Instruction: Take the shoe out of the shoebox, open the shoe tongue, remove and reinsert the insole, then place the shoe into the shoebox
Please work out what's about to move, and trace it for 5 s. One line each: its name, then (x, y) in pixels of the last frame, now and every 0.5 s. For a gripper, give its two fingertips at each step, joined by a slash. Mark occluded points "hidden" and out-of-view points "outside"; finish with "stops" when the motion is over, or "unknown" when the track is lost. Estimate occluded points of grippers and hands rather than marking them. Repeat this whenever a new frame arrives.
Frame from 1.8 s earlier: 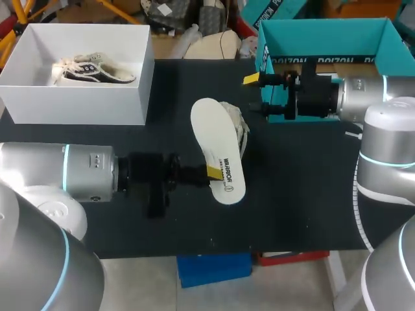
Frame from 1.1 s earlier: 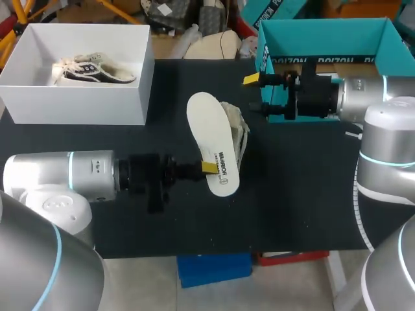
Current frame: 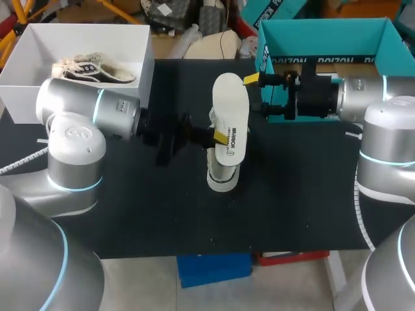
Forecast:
robot's left gripper: (227, 142)/(226, 143) (227, 142)/(227, 143) (227, 142)/(227, 143) (227, 142)/(227, 143) (227, 142)/(227, 143) (227, 142)/(227, 143) (214, 134)/(202, 141) (223, 137)/(197, 140) (230, 139)/(198, 141) (243, 128)/(206, 132) (245, 132)/(205, 134)
robot's right gripper: (243, 82)/(247, 105) (249, 92)/(249, 113) (245, 101)/(247, 120) (234, 102)/(236, 115) (229, 108)/(231, 116) (230, 114)/(230, 115) stops

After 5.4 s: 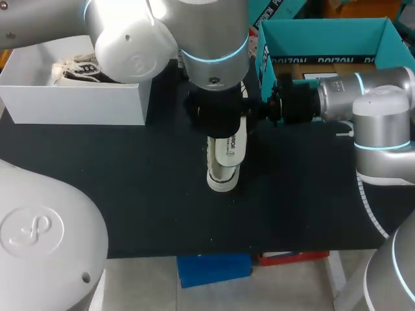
robot's left gripper: (248, 130)/(208, 131) (247, 110)/(209, 112) (247, 82)/(212, 84) (250, 73)/(216, 76) (249, 89)/(213, 91) (241, 120)/(202, 122) (231, 129)/(195, 133) (223, 129)/(190, 136) (207, 116)/(180, 132) (192, 113)/(178, 138) (185, 117)/(181, 140)

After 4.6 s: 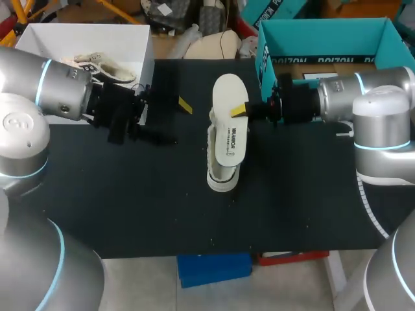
white insole with blue underside: (230, 120) (230, 120) (230, 120) (230, 120) (230, 120) (231, 120) (231, 120) (231, 119) (226, 127) (218, 139) (210, 151)
robot's left gripper: (191, 113)/(179, 140) (183, 119)/(181, 142) (191, 132)/(190, 150) (212, 127)/(211, 135) (231, 122)/(230, 127) (233, 122)/(232, 125) (233, 124)/(232, 130) (236, 127)/(236, 128) (233, 126)/(232, 128) (218, 155)/(218, 157) (210, 154)/(209, 156)
robot's right gripper: (230, 114)/(230, 115) (230, 114)/(230, 115) (230, 114)/(230, 115) (230, 114)/(230, 115) (230, 114)/(230, 115) (231, 114)/(231, 115) (231, 114)/(231, 115) (231, 114)/(231, 115) (234, 109)/(236, 118) (245, 118)/(260, 128) (244, 119)/(262, 128)

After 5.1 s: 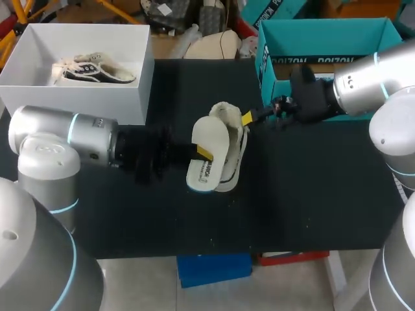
white insole with blue underside: (208, 154) (204, 172) (201, 182) (206, 180) (212, 176) (219, 167) (226, 156) (226, 155) (226, 154) (227, 154) (228, 150)
robot's left gripper: (212, 159)/(211, 161) (206, 179)/(206, 182) (205, 185)/(204, 187) (205, 194)/(203, 196) (214, 183)/(212, 185) (224, 169)/(222, 171) (230, 160)/(229, 162) (237, 156)/(227, 164) (226, 167)/(219, 172) (223, 170)/(222, 172) (228, 165)/(227, 167)
robot's right gripper: (243, 122)/(261, 128) (241, 147)/(265, 142) (251, 160)/(278, 154) stops

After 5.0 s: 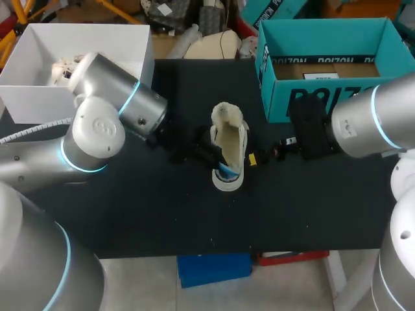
robot's left gripper: (228, 165)/(227, 167) (230, 171)/(228, 173) (228, 171)/(226, 172) (230, 165)/(228, 167) (229, 160)/(227, 162) (229, 159)/(227, 160) (234, 168)/(229, 171) (241, 149)/(221, 159) (218, 163)/(217, 163) (221, 167)/(221, 167) (226, 174)/(226, 174)

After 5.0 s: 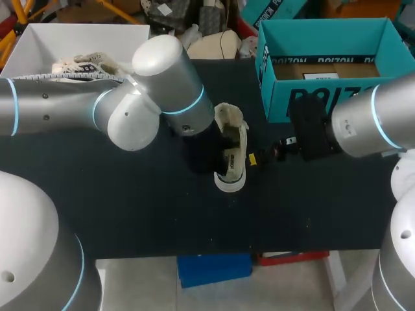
robot's left gripper: (226, 174)/(226, 174) (228, 176)/(228, 176) (234, 153)/(234, 153) (206, 110)/(206, 110) (218, 95)/(218, 95) (239, 106)/(239, 106) (233, 130)/(233, 130) (224, 104)/(224, 104) (212, 112)/(212, 112) (220, 131)/(220, 131) (225, 136)/(225, 136)

